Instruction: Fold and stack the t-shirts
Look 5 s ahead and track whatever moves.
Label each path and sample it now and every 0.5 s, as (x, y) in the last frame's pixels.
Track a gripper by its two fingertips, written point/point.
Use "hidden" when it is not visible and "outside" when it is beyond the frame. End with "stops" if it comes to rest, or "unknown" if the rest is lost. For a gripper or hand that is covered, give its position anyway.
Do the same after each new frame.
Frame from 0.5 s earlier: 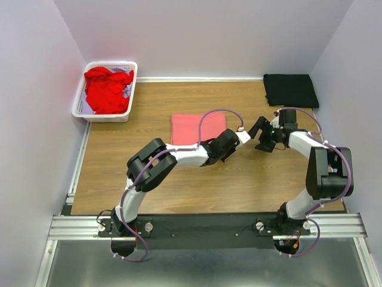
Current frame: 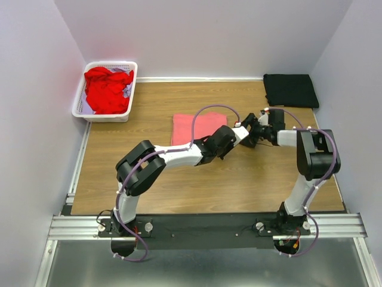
folded pink t-shirt: (199, 129) (206, 124) (212, 118) (226, 109) (247, 97) (267, 86) (279, 86) (287, 86) (289, 88) stops
robot's left gripper: (225, 147)/(225, 147) (225, 146)/(225, 146) (207, 122)/(220, 129) (151, 130)/(170, 131) (144, 148)/(163, 145) (147, 150)/(165, 148) (148, 151)/(166, 149) (150, 153)/(168, 152) (149, 151)/(167, 150) (141, 132)/(161, 130) (121, 131)/(141, 125)
robot's right gripper: (230, 132)/(237, 141) (217, 140)/(217, 140) (222, 126)/(222, 126) (249, 104)/(249, 104) (274, 86)/(274, 86) (287, 78)/(287, 78) (306, 81)/(306, 81) (307, 88)/(307, 88) (304, 92)/(314, 95) (323, 61)/(343, 70) (311, 99)/(330, 110)

